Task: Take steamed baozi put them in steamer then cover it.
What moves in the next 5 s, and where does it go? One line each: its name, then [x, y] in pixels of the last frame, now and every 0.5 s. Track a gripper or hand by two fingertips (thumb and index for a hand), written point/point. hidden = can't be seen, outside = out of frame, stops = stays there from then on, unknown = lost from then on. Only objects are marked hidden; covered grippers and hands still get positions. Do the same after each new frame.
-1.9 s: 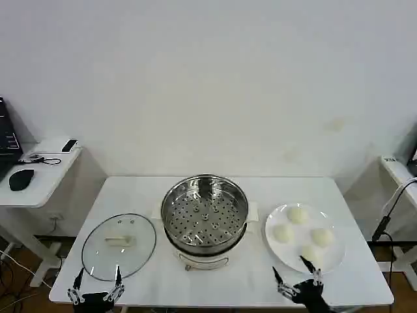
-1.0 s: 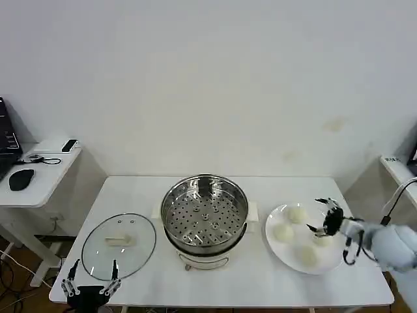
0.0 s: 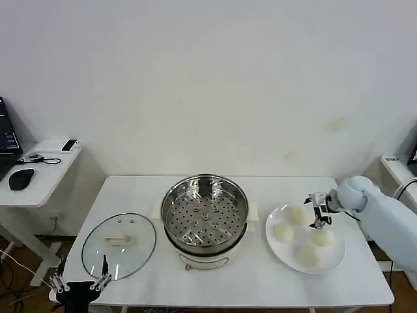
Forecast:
white baozi: [297, 215] [296, 215] [294, 215] [298, 200] [281, 175] [230, 162] [206, 184] [202, 193] stops
robot's left gripper: [72, 252]/[105, 252] [71, 253]/[105, 253] [71, 253]/[105, 253] [72, 252]/[106, 252] [70, 249]/[104, 249] [66, 247]/[101, 247] [61, 249]/[96, 249] [61, 251]/[95, 250] [60, 251]/[94, 250] [63, 248]/[97, 248] [70, 241]/[104, 242]
robot's right gripper: [305, 226]/[301, 207] [299, 224]/[295, 208] [297, 223]/[294, 210] [299, 213]/[296, 201] [279, 176]/[275, 162] [225, 174]/[217, 161] [208, 195]/[196, 186] [208, 200]/[195, 195] [209, 202]/[190, 195] [218, 187]/[198, 177] [267, 187]/[251, 170]

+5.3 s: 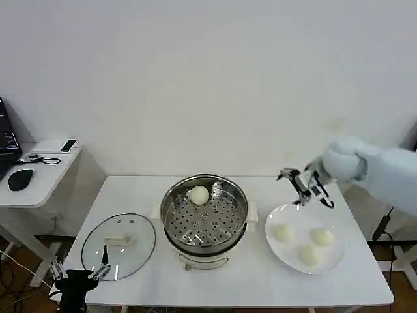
white baozi: [283, 233] [283, 233] [283, 233] [282, 232] [283, 220] [278, 197] [237, 174] [194, 198] [181, 214] stops
robot's left gripper: [74, 240]/[107, 242] [75, 244]/[107, 246] [72, 245]/[104, 248] [71, 246]/[104, 248] [72, 245]/[104, 247] [75, 240]/[107, 243] [71, 234]/[104, 237] [68, 235]/[101, 237] [67, 234]/[101, 236] [69, 234]/[103, 236] [78, 231]/[111, 235]
robot's right gripper: [290, 207]/[278, 188] [294, 237]/[286, 216] [288, 245]/[282, 224] [280, 242]/[276, 227] [284, 238]/[280, 225] [277, 202]/[273, 188] [229, 182]/[226, 167] [186, 210]/[184, 195] [175, 226]/[175, 208] [176, 221]/[175, 199] [213, 199]/[209, 177]

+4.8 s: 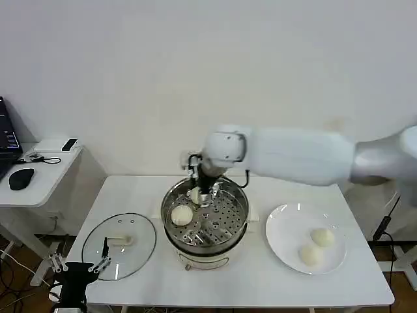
white baozi: [309, 255] [309, 255] [309, 255] [309, 255] [309, 255] [309, 255] [309, 255] [312, 242] [289, 198] [245, 190] [209, 206]
robot's left gripper: [74, 232]/[107, 235] [82, 228]/[115, 232] [85, 232]/[116, 236] [87, 236]/[118, 240] [87, 238]/[117, 242] [87, 238]/[117, 242] [87, 237]/[118, 242] [87, 237]/[118, 241] [85, 235]/[117, 239] [79, 236]/[111, 240] [69, 238]/[103, 239]
robot's right gripper: [194, 206]/[191, 184] [249, 200]/[244, 177] [296, 229]/[287, 207] [314, 259]/[303, 236] [318, 266]/[307, 244] [314, 268]/[306, 247] [310, 266]/[305, 249] [311, 254]/[306, 237] [292, 211]/[288, 194] [245, 200]/[237, 184] [212, 219]/[198, 206]

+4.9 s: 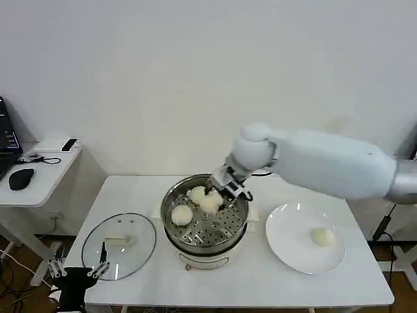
white baozi: [210, 202] [203, 222] [205, 231] stops
human hand: outside outside outside outside outside outside outside [7, 176]/[14, 171] [9, 175]/[21, 168] [11, 174]/[27, 166] outside
robot's left gripper: [71, 237]/[105, 239] [67, 240]/[101, 241] [68, 240]/[102, 241] [69, 240]/[103, 241] [72, 236]/[105, 239] [81, 232]/[113, 235] [87, 232]/[118, 236] [85, 236]/[116, 240] stops
robot's right gripper: [216, 214]/[203, 200] [211, 231]/[194, 222] [214, 239]/[197, 232] [219, 238]/[196, 231] [227, 213]/[205, 201] [275, 204]/[260, 186] [318, 240]/[309, 218] [334, 251]/[327, 229] [328, 252]/[322, 232] [323, 247]/[319, 229] [327, 246]/[324, 232]

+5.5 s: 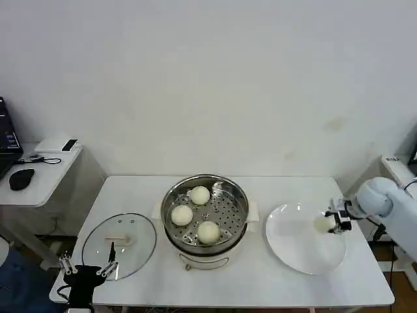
white baozi: [324, 224] [292, 190] [247, 182] [221, 198] [221, 207] stops
human hand: outside [4, 253]/[8, 258] outside outside outside [20, 233]/[29, 238] [26, 236]/[34, 240] outside outside outside outside
robot's left gripper: [83, 236]/[114, 240] [82, 232]/[114, 235] [79, 233]/[111, 236] [78, 233]/[110, 236] [77, 234]/[109, 237] [77, 235]/[109, 237] [80, 234]/[112, 237] [81, 234]/[112, 237] [82, 235]/[110, 242] [103, 243]/[115, 256] [106, 237]/[112, 251]
robot's right gripper: [326, 235]/[323, 221] [295, 197]/[293, 182] [246, 191]/[244, 175] [222, 208]/[221, 192] [221, 217]/[221, 201] [222, 217]/[222, 196] [214, 202]/[216, 180] [203, 181]/[215, 159] [262, 183]/[285, 172] [323, 208]/[353, 204] [347, 220]/[380, 220]

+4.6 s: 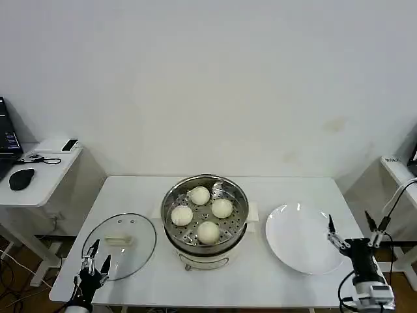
glass lid with cream handle: [119, 246] [119, 246] [119, 246] [119, 246] [116, 244] [111, 243] [98, 236] [104, 214] [138, 206] [171, 204] [194, 205]
robot's left gripper: [104, 243]/[114, 256] [106, 235]/[112, 249] [111, 225]/[116, 239] [119, 225]/[119, 226] [119, 225]/[119, 225] [115, 225]/[115, 225] [101, 218]/[101, 218] [99, 193]/[99, 193] [135, 180]/[135, 180] [174, 182]/[174, 182] [195, 180]/[195, 180]
robot's right gripper: [331, 211]/[362, 208] [349, 222]/[382, 222] [353, 227]/[387, 228] [350, 229]/[384, 230] [347, 231]/[380, 231] [341, 230]/[374, 230] [337, 229]/[369, 227] [330, 229]/[362, 227] [325, 228]/[356, 225] [317, 229]/[347, 227] [310, 232]/[339, 229]

